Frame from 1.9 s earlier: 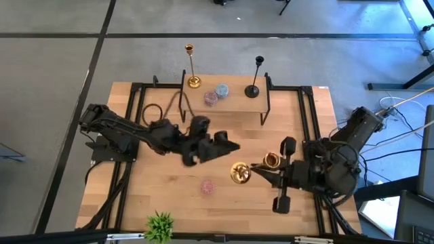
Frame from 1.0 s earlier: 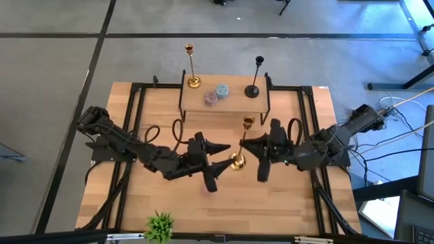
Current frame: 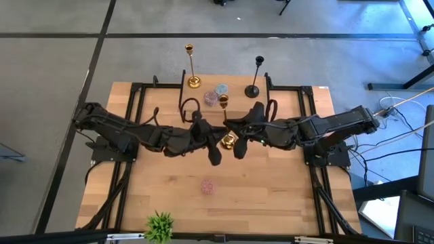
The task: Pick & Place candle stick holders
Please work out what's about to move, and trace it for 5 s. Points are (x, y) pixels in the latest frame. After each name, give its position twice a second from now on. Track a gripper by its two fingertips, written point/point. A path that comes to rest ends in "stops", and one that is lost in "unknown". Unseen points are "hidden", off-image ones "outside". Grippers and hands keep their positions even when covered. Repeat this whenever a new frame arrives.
gold candlestick holder: (227, 122) (226, 121) (217, 115) (188, 100) (191, 86) (191, 85) (189, 84) (191, 85) stops
robot's left gripper: (230, 129)/(230, 130) (231, 128)/(231, 129) (220, 120)/(220, 121) (193, 106)/(193, 106) (192, 92)/(193, 93) (194, 91)/(194, 91) (192, 88)/(192, 88) (192, 89)/(192, 89) (197, 92)/(198, 93) stops
robot's right gripper: (224, 120)/(224, 120) (224, 120)/(224, 120) (220, 122)/(225, 112) (226, 132)/(232, 121) (229, 139)/(233, 130) (230, 142)/(235, 133) stops

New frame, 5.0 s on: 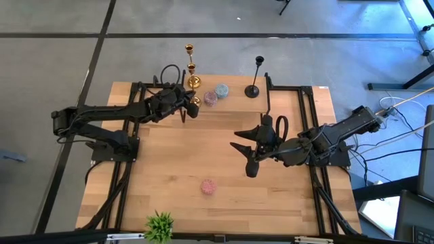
robot's left gripper: (195, 92)/(195, 92) (194, 92)/(195, 92) (191, 92)/(193, 94) (183, 93)/(186, 96) (183, 109)/(185, 112) (194, 144)/(195, 148) (206, 168)/(207, 170) (208, 175)/(209, 177) (207, 162)/(209, 164) (205, 141)/(205, 141) (193, 111)/(193, 111)
robot's right gripper: (231, 143)/(235, 133) (231, 143)/(235, 133) (231, 143)/(235, 133) (231, 143)/(235, 133) (230, 146)/(233, 136) (236, 175)/(237, 165) (264, 209)/(264, 198) (271, 221)/(271, 209) (273, 221)/(272, 209) (264, 202)/(265, 191) (248, 168)/(251, 158)

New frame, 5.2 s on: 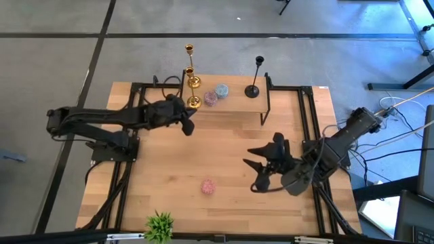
robot's left gripper: (197, 110)/(197, 110) (200, 109)/(200, 109) (197, 102)/(197, 102) (197, 100)/(197, 100) (196, 99)/(196, 99) (199, 97)/(199, 97) (201, 122)/(201, 122) (198, 166)/(198, 166) (209, 196)/(209, 197) (210, 195)/(214, 206) (205, 179)/(213, 191)
robot's right gripper: (244, 160)/(248, 151) (243, 153)/(247, 144) (243, 151)/(247, 142) (242, 150)/(247, 141) (242, 150)/(247, 142) (242, 149)/(247, 141) (241, 153)/(245, 144) (245, 173)/(247, 164) (261, 202)/(262, 192) (265, 206)/(266, 195) (263, 207)/(264, 196)

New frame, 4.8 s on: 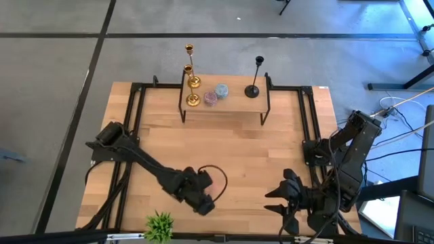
pink patterned candle tin: (208, 187) hidden hidden hidden hidden hidden hidden hidden (204, 171) stops
robot's left gripper: (203, 184)/(210, 197) (204, 176)/(213, 188) (202, 180)/(211, 192) (203, 181)/(212, 193) (203, 181)/(212, 193) (205, 182)/(211, 192) (214, 173)/(219, 187) (209, 162)/(214, 177) (203, 165)/(206, 182) (202, 161)/(205, 179) (204, 160)/(206, 178)
robot's right gripper: (265, 206)/(266, 196) (261, 209)/(262, 199) (261, 209)/(262, 199) (261, 208)/(262, 198) (261, 208)/(262, 197) (262, 207)/(262, 197) (253, 197)/(257, 188) (225, 177)/(232, 170) (211, 176)/(218, 171) (205, 175)/(211, 170) (201, 169)/(207, 165)

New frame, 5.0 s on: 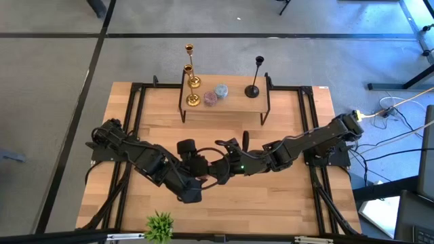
pink patterned candle tin: (204, 170) (203, 169) (214, 157) (222, 153) (221, 176) (227, 163) (245, 115) (243, 109) (232, 111) (229, 111) (228, 109)
robot's left gripper: (204, 160)/(206, 178) (202, 160)/(204, 177) (187, 142)/(197, 162) (165, 134)/(176, 148) (159, 137)/(168, 144) (161, 117)/(172, 120) (153, 95)/(164, 91) (149, 91)/(161, 88) (134, 85)/(146, 84) (128, 83)/(140, 84) (128, 83)/(140, 84)
robot's right gripper: (201, 169)/(207, 165) (201, 167)/(205, 165) (200, 161)/(205, 159) (223, 146)/(228, 145) (218, 179)/(221, 175) (224, 163)/(227, 160) (243, 113)/(245, 115) (241, 107)/(244, 110) (228, 113)/(232, 117) (233, 105)/(235, 110) (232, 102)/(234, 107)

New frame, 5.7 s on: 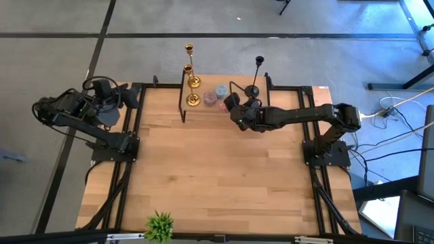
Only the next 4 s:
robot's right gripper: (226, 103)/(229, 108) (227, 101)/(231, 107) (226, 102)/(230, 108) (227, 101)/(231, 107) (227, 100)/(231, 106) (227, 100)/(232, 107) (225, 98)/(231, 107) (225, 97)/(232, 106) (228, 94)/(234, 104)

